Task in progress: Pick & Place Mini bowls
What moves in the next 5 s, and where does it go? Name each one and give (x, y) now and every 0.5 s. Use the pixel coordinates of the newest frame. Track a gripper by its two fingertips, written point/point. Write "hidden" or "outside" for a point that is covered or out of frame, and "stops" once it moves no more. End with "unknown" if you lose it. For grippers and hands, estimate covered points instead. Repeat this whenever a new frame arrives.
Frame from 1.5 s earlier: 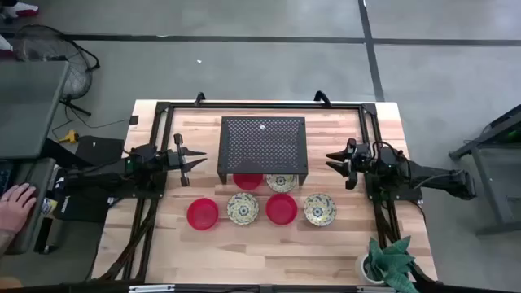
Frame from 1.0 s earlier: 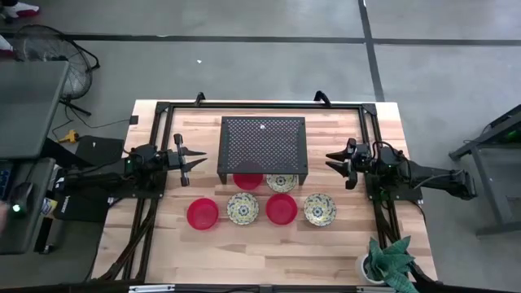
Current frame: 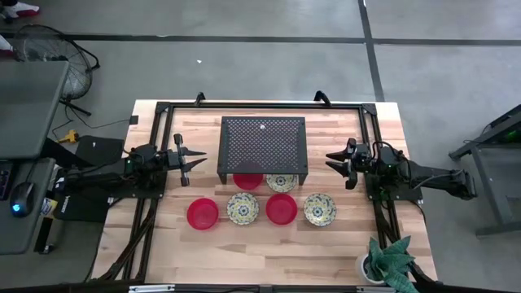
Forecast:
robot's left gripper: (207, 155)/(207, 159) (207, 155)/(207, 159) (207, 155)/(207, 159) (207, 155)/(207, 159) (207, 155)/(207, 159) (207, 155)/(207, 159) (207, 156)/(208, 160) (204, 155)/(204, 159) (195, 156)/(195, 160) (196, 169)/(195, 173) (188, 189)/(188, 192)

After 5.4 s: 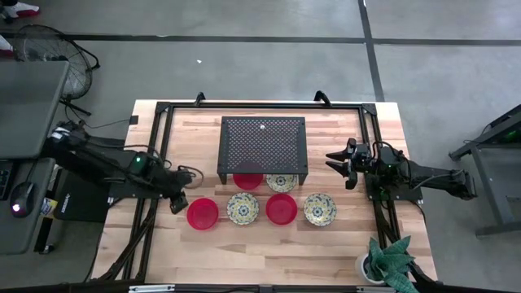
red plastic bowl: (203, 214) (203, 214) (203, 214) (203, 214) (203, 214) (203, 214) (203, 214) (201, 215) (198, 219) (196, 213) (203, 200)
robot's left gripper: (186, 200)/(187, 203) (197, 201)/(198, 204) (198, 208)/(199, 211) (190, 198)/(192, 202) (194, 197)/(196, 204) (194, 193)/(198, 205) (195, 197)/(197, 204) (196, 200)/(196, 201) (195, 203)/(195, 203) (191, 197)/(191, 197) (199, 179)/(199, 179)

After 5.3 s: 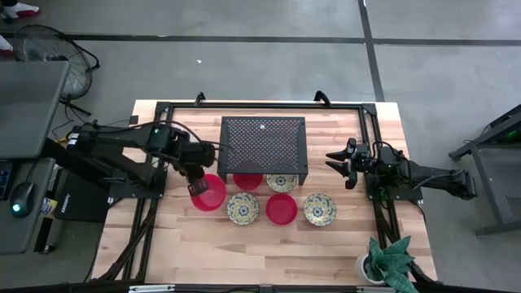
red plastic bowl: (208, 192) (216, 183) (224, 166) (229, 151) (232, 140) (237, 139) (238, 140) (238, 142) stops
robot's left gripper: (203, 176)/(203, 176) (209, 169)/(209, 169) (215, 154)/(215, 154) (218, 139)/(218, 139) (218, 131)/(218, 131) (225, 129)/(225, 129) (227, 130)/(227, 130) (228, 130)/(228, 130) (228, 132)/(228, 132) stops

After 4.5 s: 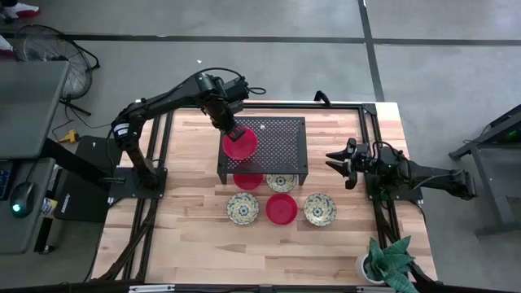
robot's left gripper: (230, 132)/(230, 132) (229, 132)/(231, 134) (227, 129)/(231, 134) (224, 124)/(227, 130) (225, 131)/(226, 138) (230, 155)/(227, 163) (228, 183)/(224, 191) (225, 189)/(221, 196) (230, 207)/(224, 214) (231, 221)/(225, 227) (240, 229)/(234, 236)

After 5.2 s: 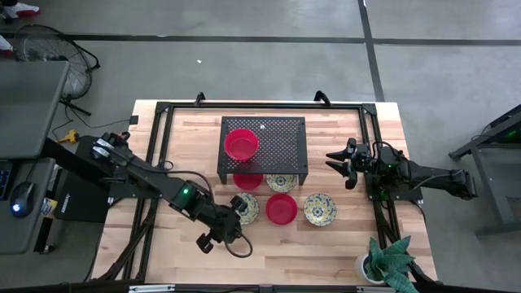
robot's left gripper: (241, 229)/(236, 236) (237, 221)/(231, 228) (235, 216)/(231, 222) (232, 214)/(226, 219) (233, 211)/(227, 216) (233, 211)/(227, 214) (234, 209)/(228, 212) (233, 210)/(227, 212) (231, 211)/(230, 211) (231, 210)/(231, 210) (232, 221)/(232, 221)

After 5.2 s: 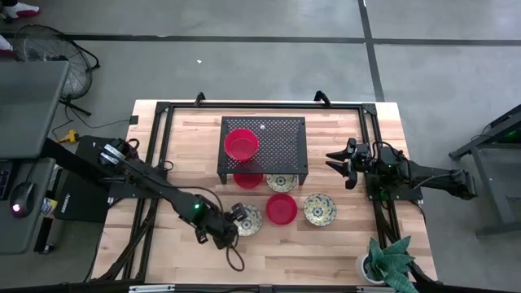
floral patterned bowl: (246, 220) (249, 216) (264, 207) (278, 186) (284, 168) (283, 156) (283, 147) (281, 145) (280, 144) (281, 147) (281, 148)
robot's left gripper: (233, 226)/(233, 226) (238, 224)/(237, 224) (252, 216)/(252, 216) (268, 200)/(268, 200) (276, 180)/(276, 180) (274, 165)/(274, 165) (276, 160)/(276, 160) (272, 156)/(272, 157) stops

